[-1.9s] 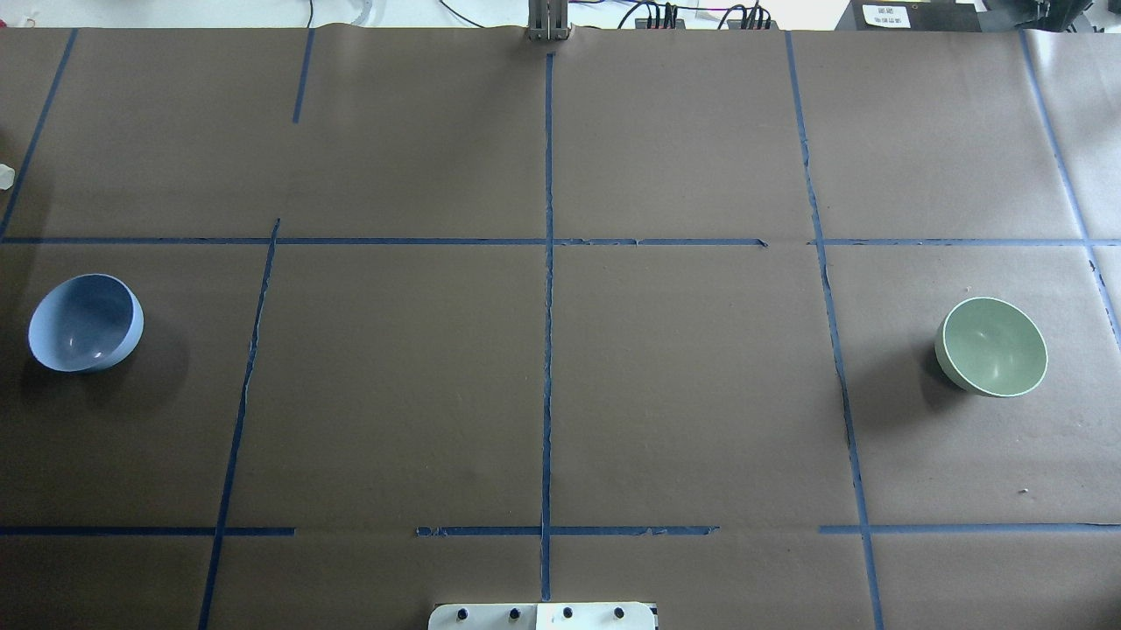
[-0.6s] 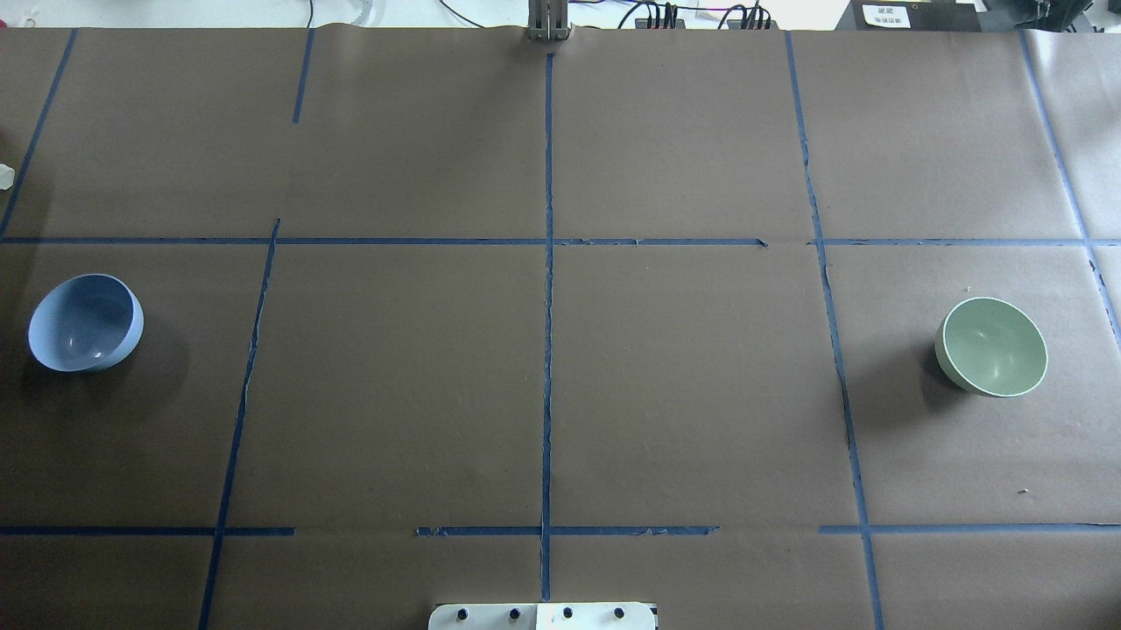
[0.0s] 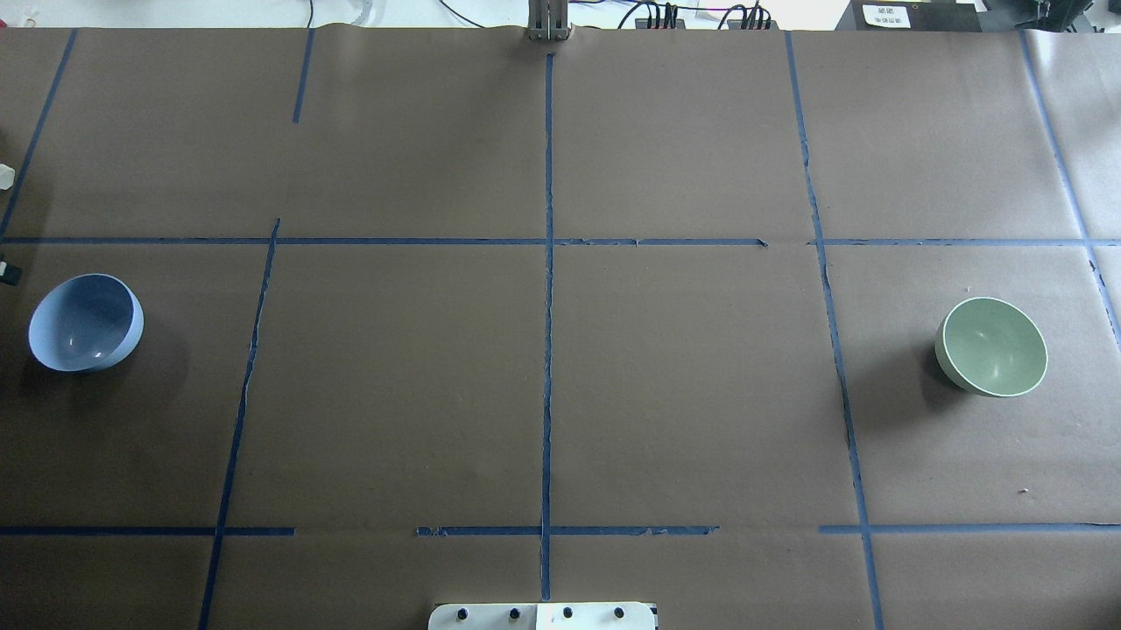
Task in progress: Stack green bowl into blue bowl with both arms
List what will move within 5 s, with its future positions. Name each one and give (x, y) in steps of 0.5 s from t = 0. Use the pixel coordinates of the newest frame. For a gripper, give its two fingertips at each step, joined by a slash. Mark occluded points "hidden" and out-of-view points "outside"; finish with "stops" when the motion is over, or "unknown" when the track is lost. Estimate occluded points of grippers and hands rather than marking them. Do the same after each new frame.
blue bowl: (86, 324) (87, 324) (98, 322) (186, 294) (380, 271) (511, 298) (547, 326) stops
robot's left gripper: outside/(38, 293) (21, 325)/(81, 326) (55, 330)/(74, 330) (140, 289)/(143, 288) (346, 257)/(349, 256) (478, 319)/(482, 318) (506, 346)/(509, 345) (483, 339)/(508, 333) (288, 279)/(350, 276) outside/(29, 246) outside
robot's right gripper: outside outside outside outside outside outside outside outside outside outside (1114, 287)/outside

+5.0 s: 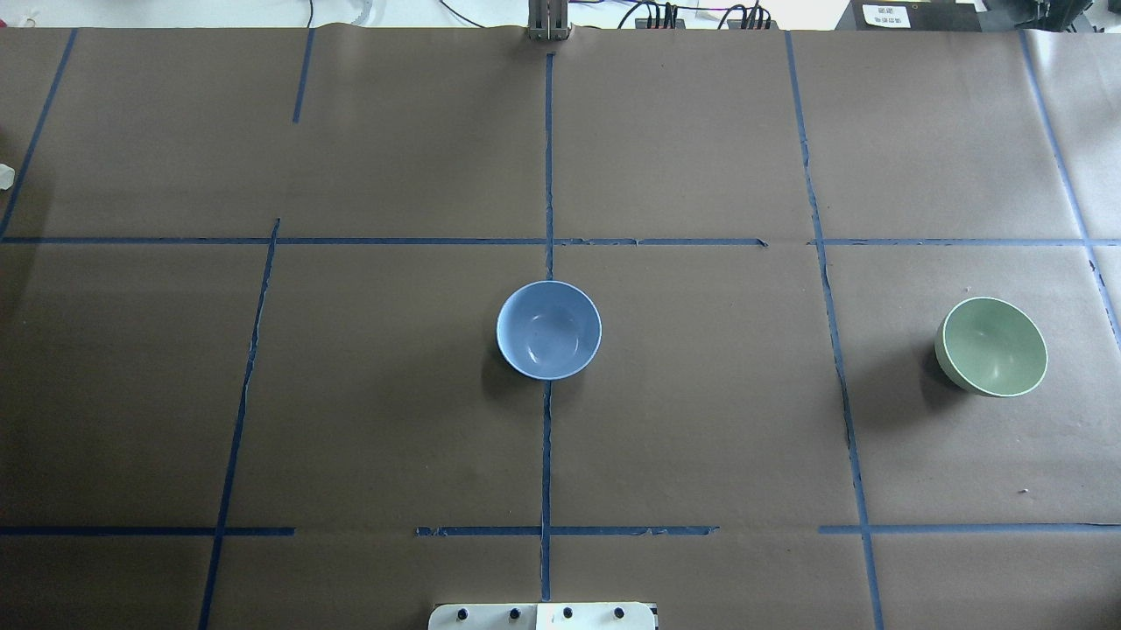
green bowl: (991, 347) (991, 347) (985, 344) (965, 337) (877, 288) (684, 266) (560, 287) (544, 323) stops
robot's right gripper: (1112, 288)/outside (1028, 333)/(1087, 338) (1009, 358)/(1056, 360) (1017, 357)/(1020, 357) (926, 302)/(929, 302) (717, 257)/(720, 258) (602, 310)/(605, 311) (593, 349)/(596, 350) (585, 348)/(607, 357) (585, 302)/(649, 329) (713, 225)/(784, 236)

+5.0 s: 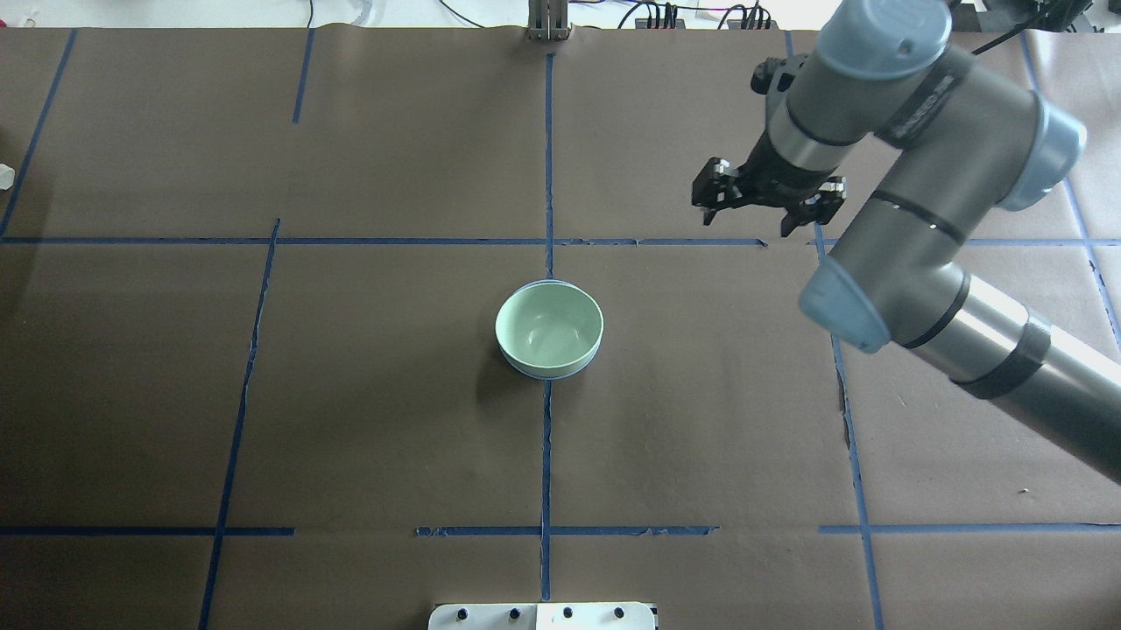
robot's right gripper: (717, 224)/(788, 234) (978, 213)/(1049, 203) outside outside outside outside outside stops

